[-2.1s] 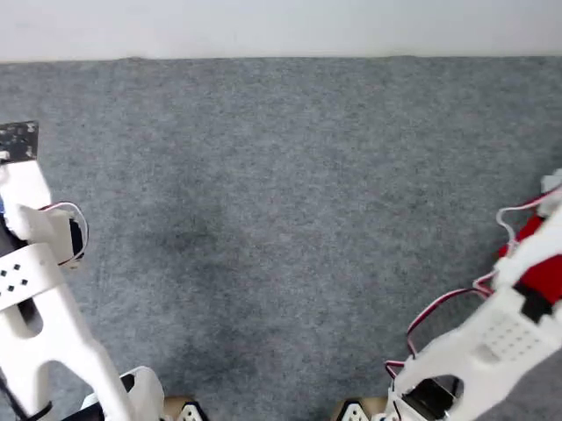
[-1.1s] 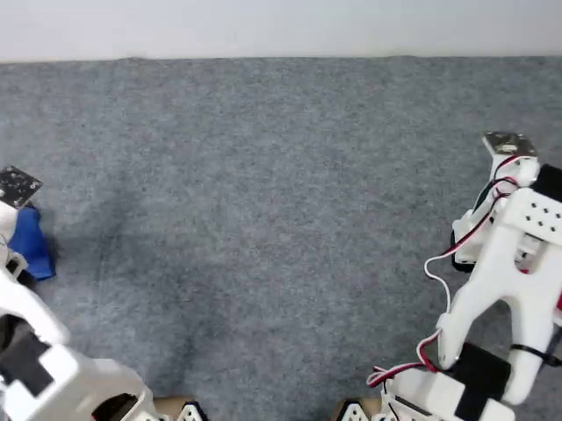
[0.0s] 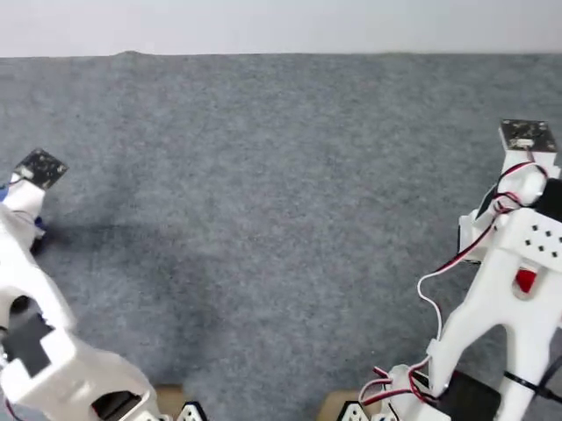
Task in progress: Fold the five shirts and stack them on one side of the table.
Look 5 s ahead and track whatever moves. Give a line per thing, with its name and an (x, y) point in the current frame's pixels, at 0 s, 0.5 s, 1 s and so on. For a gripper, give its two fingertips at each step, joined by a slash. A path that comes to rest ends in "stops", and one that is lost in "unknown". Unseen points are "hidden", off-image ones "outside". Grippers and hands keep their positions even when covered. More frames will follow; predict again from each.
blue shirt: (18, 228) hidden hidden (28, 232) (28, 231) (26, 226) (21, 226) (18, 235) (40, 250) (103, 256) (180, 266)
teal shirt: hidden hidden hidden hidden hidden hidden hidden hidden (2, 326) (17, 331) (38, 295)
left gripper: (11, 224)/(25, 233) (47, 202)/(57, 207) (85, 176)/(96, 181) (21, 199)/(40, 216) (12, 215)/(39, 237) (30, 226)/(47, 239) (32, 223)/(39, 230) (23, 196)/(32, 201) (83, 156)/(93, 161) (149, 161)/(159, 167) (136, 162)/(147, 167)
right gripper: (527, 232)/(502, 233) (528, 230)/(505, 232) (520, 241)/(499, 243) (515, 248)/(496, 250) (515, 249)/(495, 251) (515, 249)/(495, 251) (515, 249)/(495, 251) (515, 249)/(495, 251) (515, 249)/(495, 251) (474, 248)/(455, 253) (407, 246)/(388, 257)

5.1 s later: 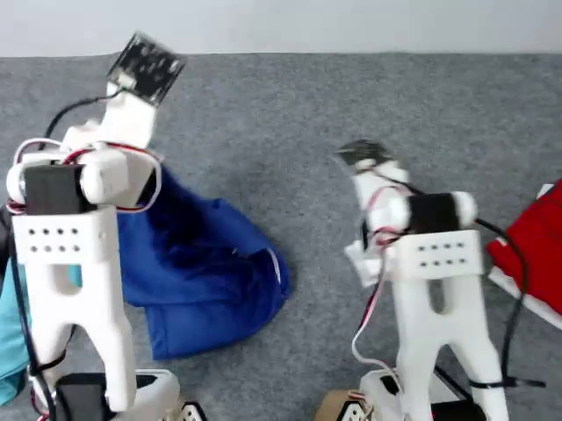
blue shirt: (195, 268) (188, 274) (186, 274) (183, 274) (179, 274) (179, 274) (183, 274) (183, 274) (185, 273) stops
teal shirt: (42, 288) (49, 281) (49, 281) (49, 281) (49, 281) (48, 281) (47, 281) (46, 281) (47, 280) stops
left gripper: (133, 162)/(144, 168) (86, 214)/(95, 218) (76, 219)/(86, 223) (48, 219)/(67, 221) (10, 225)/(39, 222) (4, 229)/(31, 225) (1, 232)/(24, 227) (0, 233)/(18, 230) stops
right gripper: (393, 246)/(374, 258) (302, 244)/(283, 261) (209, 244)/(188, 265) (200, 246)/(180, 268) (201, 256)/(187, 273) (221, 250)/(211, 262) (237, 236)/(223, 252) (226, 253)/(212, 271) (233, 269)/(225, 277) (293, 234)/(284, 242) (348, 214)/(335, 224)

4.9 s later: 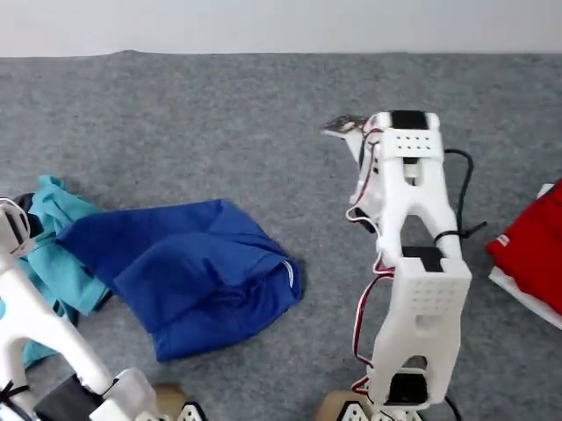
blue shirt: (190, 273) (190, 273) (190, 274) (217, 267) (249, 260) (281, 253) stops
left gripper: (0, 233)/(18, 230) (0, 233)/(18, 230) (0, 236)/(21, 233) (1, 236)/(25, 232) (3, 235)/(28, 231) (4, 233)/(32, 230) (9, 237)/(37, 234) (12, 239)/(40, 237) (12, 239)/(40, 237) (12, 239)/(40, 237) (25, 234)/(53, 233)
right gripper: (371, 215)/(358, 223) (260, 209)/(242, 228) (224, 255)/(213, 268) (270, 233)/(257, 245) (328, 201)/(313, 213) (386, 168)/(369, 180) (311, 213)/(291, 230) (261, 246)/(241, 264) (256, 254)/(240, 270) (270, 242)/(262, 250) (291, 214)/(279, 224)

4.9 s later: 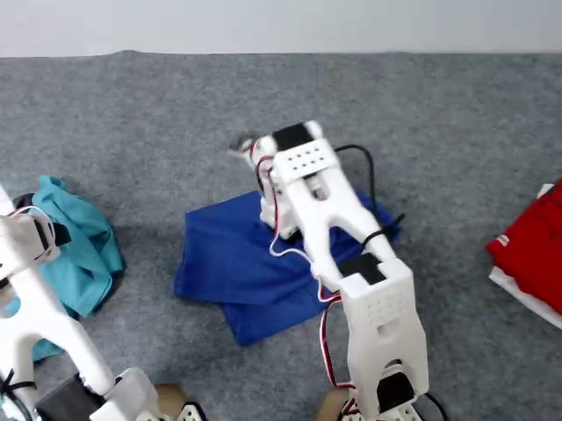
blue shirt: (281, 253) (281, 253) (281, 253) (281, 253) (281, 253) (282, 235) (283, 213) (283, 205) (282, 207) (282, 212) (280, 217)
left gripper: (13, 239)/(40, 237) (70, 215)/(101, 218) (136, 240)/(164, 253) (169, 252)/(190, 265) (180, 255)/(190, 262) (165, 208)/(174, 213) (143, 148)/(153, 152) (139, 146)/(149, 150) (130, 162)/(145, 168) (115, 182)/(139, 190) (139, 205)/(168, 219)
right gripper: (281, 223)/(270, 232) (332, 178)/(311, 194) (351, 176)/(331, 190) (355, 178)/(340, 189) (350, 182)/(340, 189) (388, 170)/(379, 176) (436, 154)/(427, 159) (444, 154)/(434, 160) (437, 152)/(427, 157) (427, 144)/(418, 151) (416, 139)/(407, 146)

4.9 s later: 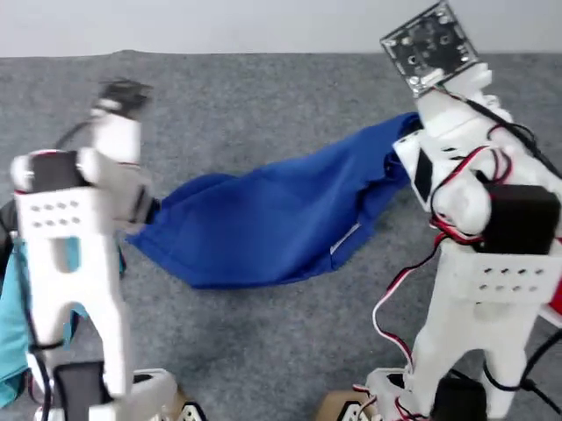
blue shirt: (281, 217) (279, 217) (279, 217) (278, 213) (303, 200) (327, 182) (297, 210) (268, 237) stops
left gripper: (104, 197)/(133, 207) (211, 228)/(232, 244) (272, 254)/(282, 266) (278, 237)/(285, 244) (244, 197)/(253, 203) (212, 195)/(221, 202) (202, 217)/(219, 230) (191, 239)/(216, 258) (229, 242)/(251, 262) (266, 245)/(286, 267) (281, 251)/(291, 262)
right gripper: (420, 139)/(411, 146) (411, 139)/(402, 146) (408, 139)/(400, 146) (408, 139)/(400, 146) (450, 139)/(441, 146) (481, 95)/(472, 101) (426, 107)/(417, 113) (371, 119)/(362, 125) stops

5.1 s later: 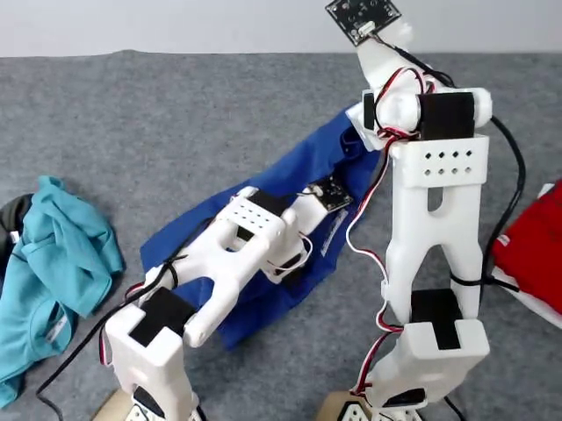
blue shirt: (268, 237) (268, 237) (277, 228) (269, 236) (262, 243) (255, 251) (247, 250) stops
left gripper: (283, 253)/(291, 261) (285, 239)/(293, 246) (253, 191)/(262, 198) (218, 210)/(227, 216) (183, 229)/(193, 234) (148, 247)/(158, 252) (97, 212)/(121, 219) (132, 203)/(161, 216) (137, 206)/(164, 221) (133, 209)/(156, 223) (136, 210)/(153, 221)
right gripper: (371, 119)/(362, 125) (371, 119)/(362, 125) (397, 119)/(388, 125) (378, 123)/(369, 129) (358, 126)/(349, 132) (339, 130)/(330, 136) (336, 139)/(327, 145) (335, 140)/(327, 146) (343, 144)/(330, 153) (350, 147)/(332, 158) (350, 147)/(332, 158)

